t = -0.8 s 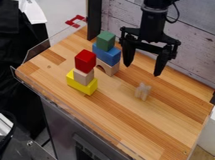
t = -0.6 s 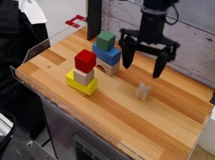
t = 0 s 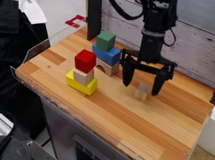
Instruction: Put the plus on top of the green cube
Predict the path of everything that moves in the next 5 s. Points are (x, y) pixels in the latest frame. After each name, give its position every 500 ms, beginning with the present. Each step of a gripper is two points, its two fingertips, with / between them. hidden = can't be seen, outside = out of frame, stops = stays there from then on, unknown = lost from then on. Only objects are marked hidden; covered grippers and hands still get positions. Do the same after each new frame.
wooden plus-shaped block: (143, 92) (143, 92) (142, 89) (144, 71) (146, 31) (131, 17) (120, 11) (114, 18) (109, 24) (104, 30) (105, 31)
black robot gripper: (126, 86)/(154, 96) (128, 93)/(151, 101) (130, 94)/(149, 101) (134, 77)/(150, 83) (135, 37)/(153, 42) (121, 22)/(138, 27) (110, 16)/(126, 21) (104, 22)/(120, 27) (98, 29)/(114, 33) (93, 33)/(110, 37) (90, 27)/(113, 32)

